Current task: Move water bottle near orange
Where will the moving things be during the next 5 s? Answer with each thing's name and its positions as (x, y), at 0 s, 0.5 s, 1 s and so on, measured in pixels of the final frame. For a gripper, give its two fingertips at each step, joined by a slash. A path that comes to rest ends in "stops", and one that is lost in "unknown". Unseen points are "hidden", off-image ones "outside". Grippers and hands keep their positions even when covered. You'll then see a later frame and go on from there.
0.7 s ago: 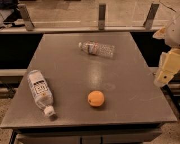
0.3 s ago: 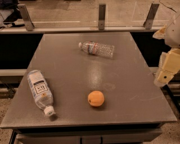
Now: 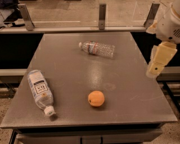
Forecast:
clear water bottle with red-edged label: (97, 50) (97, 50) (97, 50) (97, 50) (97, 50) (97, 50) (97, 49) (96, 49) (98, 47) (102, 45) (107, 48)
robot gripper: (150, 76)/(147, 31) (134, 58)/(136, 19) (122, 53)/(126, 19) (112, 55)/(116, 25) (102, 57)/(106, 32) (102, 56)/(105, 38) (102, 54)/(104, 41) (102, 53)/(104, 43) (104, 51)/(105, 41) (108, 49)/(109, 39) (114, 53)/(115, 42)

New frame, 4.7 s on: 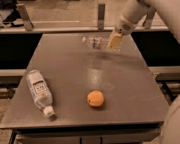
clear water bottle with red-edged label: (103, 44) (109, 49) (115, 55) (119, 58) (121, 64) (123, 72) (123, 74) (122, 77) (120, 79) (118, 81) (119, 84)
robot gripper: (110, 49)/(111, 39) (116, 55)/(117, 44) (122, 61)/(123, 49) (126, 65)/(126, 52) (129, 71)/(129, 57) (132, 79)/(132, 65) (132, 82)/(131, 68) (131, 84)/(129, 71) (129, 86)/(128, 73) (127, 88)/(126, 74) (129, 94)/(126, 72)

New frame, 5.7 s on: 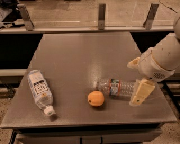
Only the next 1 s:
robot gripper: (133, 105)/(127, 66) (138, 107)/(133, 59) (148, 106)/(145, 57)

